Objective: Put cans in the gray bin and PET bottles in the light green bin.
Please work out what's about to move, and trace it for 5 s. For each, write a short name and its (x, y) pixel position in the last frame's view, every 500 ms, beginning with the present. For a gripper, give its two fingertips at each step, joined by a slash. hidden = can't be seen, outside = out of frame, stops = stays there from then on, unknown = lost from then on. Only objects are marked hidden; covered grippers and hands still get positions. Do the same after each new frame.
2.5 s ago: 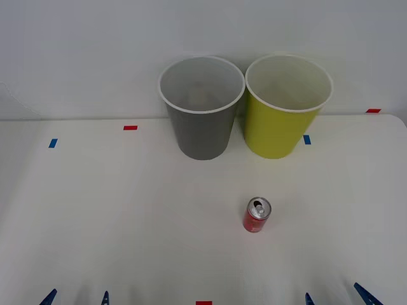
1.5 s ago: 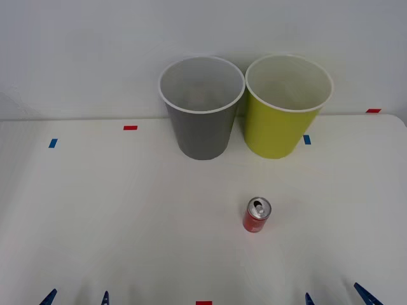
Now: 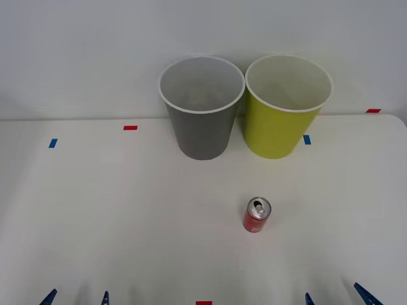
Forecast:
red soda can: (257, 215) (257, 215) (257, 215) (257, 215) (257, 215) (257, 215) (257, 215) (257, 215) (259, 214) (260, 212) (260, 200)
robot's right gripper: (309, 295)/(355, 285) (309, 295)/(355, 285) (309, 297)/(354, 288) (301, 289)/(346, 273) (274, 257)/(317, 242) (254, 233)/(293, 220) (242, 224)/(280, 210) (237, 211)/(275, 198) (242, 203)/(267, 195) (253, 199)/(257, 197) (251, 186)/(255, 185)

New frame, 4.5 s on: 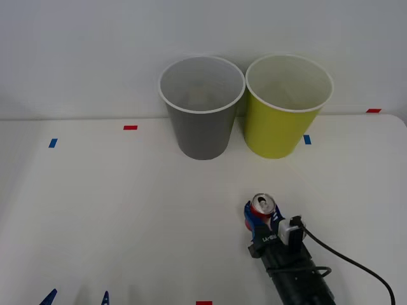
red soda can: (260, 212) (259, 201) (265, 188) (260, 146) (237, 104) (212, 76) (206, 57) (202, 55) (200, 56) (199, 92) hidden
robot's right gripper: (252, 199)/(257, 197) (251, 187)/(255, 186) (260, 174)/(265, 172) (250, 133)/(255, 131) (222, 88)/(226, 87) (196, 63)/(200, 62) (195, 46)/(199, 45) (191, 44)/(195, 44) (189, 46)/(193, 45) (178, 44)/(202, 38) (159, 42)/(200, 33)

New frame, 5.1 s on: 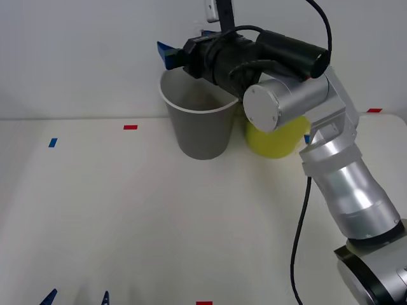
robot's right gripper: (158, 42)/(199, 32) (177, 42)/(222, 28) (229, 86)/(274, 70) (266, 149)/(309, 138) (291, 182)/(335, 178) (299, 206)/(343, 201) (312, 258)/(357, 251) (316, 288)/(363, 279) (317, 296)/(363, 287) stops

